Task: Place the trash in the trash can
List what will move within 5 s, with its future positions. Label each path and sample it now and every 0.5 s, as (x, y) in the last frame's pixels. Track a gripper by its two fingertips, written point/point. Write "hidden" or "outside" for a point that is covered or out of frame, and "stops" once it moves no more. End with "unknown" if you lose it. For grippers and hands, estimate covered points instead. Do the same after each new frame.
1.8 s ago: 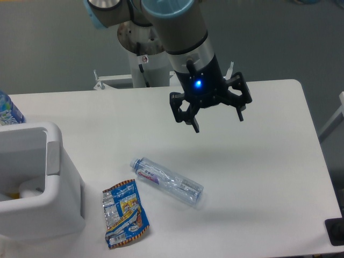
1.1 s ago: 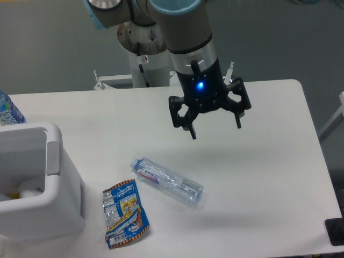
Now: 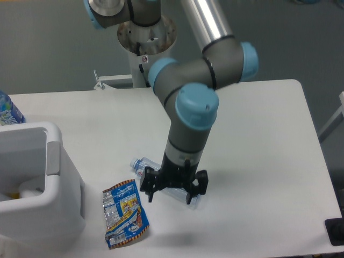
blue snack wrapper: (125, 214) (125, 214) (125, 214) (125, 214) (125, 217) (132, 227) (163, 249) (142, 232) (56, 196) (10, 157) (15, 172)
gripper: (186, 202)/(151, 200) (177, 210)/(145, 208) (163, 221)/(133, 218) (157, 225)/(127, 221) (144, 226)/(141, 225) (144, 226)/(144, 226) (182, 249)/(182, 249) (177, 211)/(177, 211) (80, 170)/(80, 170) outside (17, 142)/outside

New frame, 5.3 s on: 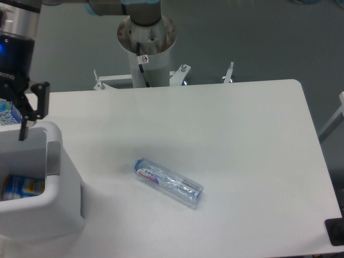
clear plastic bottle: (168, 182) (168, 182) (168, 182) (168, 182) (168, 182) (168, 182) (168, 181) (168, 180) (168, 177) (169, 175) (177, 175)
gripper: (20, 138)/outside (146, 150)/(103, 155) (208, 148)/(181, 163) (211, 165)/(190, 184) (209, 181)/(189, 200) (207, 185)/(188, 204) (205, 188)/(187, 205) (204, 189)/(188, 204) (202, 190)/(188, 203) (203, 190)/(189, 203) (212, 189)/(198, 202)

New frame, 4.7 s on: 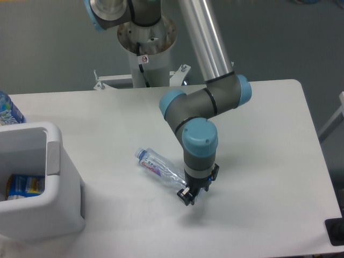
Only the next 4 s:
clear plastic bottle: (170, 175) (183, 175) (170, 172) (130, 158) (65, 156) (26, 172) (19, 178) (18, 176) (17, 175)
gripper: (204, 190)/(191, 203) (225, 193)/(210, 207) (229, 190)/(208, 205) (183, 174)/(153, 185) (87, 171)/(49, 177) (41, 195)/(3, 199) (50, 195)/outside (65, 187)/(6, 194) (160, 172)/(113, 183)

